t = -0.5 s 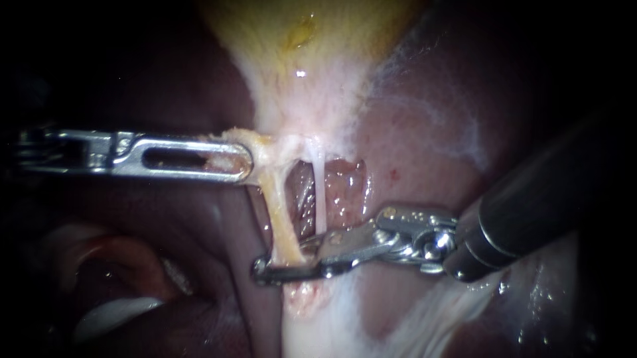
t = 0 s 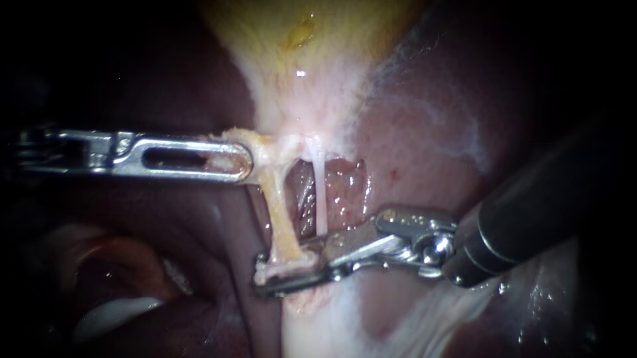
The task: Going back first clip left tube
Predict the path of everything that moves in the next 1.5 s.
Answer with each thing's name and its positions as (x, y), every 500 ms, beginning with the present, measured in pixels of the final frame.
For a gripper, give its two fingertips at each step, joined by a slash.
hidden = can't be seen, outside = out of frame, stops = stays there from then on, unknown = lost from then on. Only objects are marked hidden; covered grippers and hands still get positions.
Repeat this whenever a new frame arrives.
right gripper: (259, 261)/(256, 288) (267, 226)/(266, 278) (336, 192)/(335, 252) (385, 170)/(388, 232)

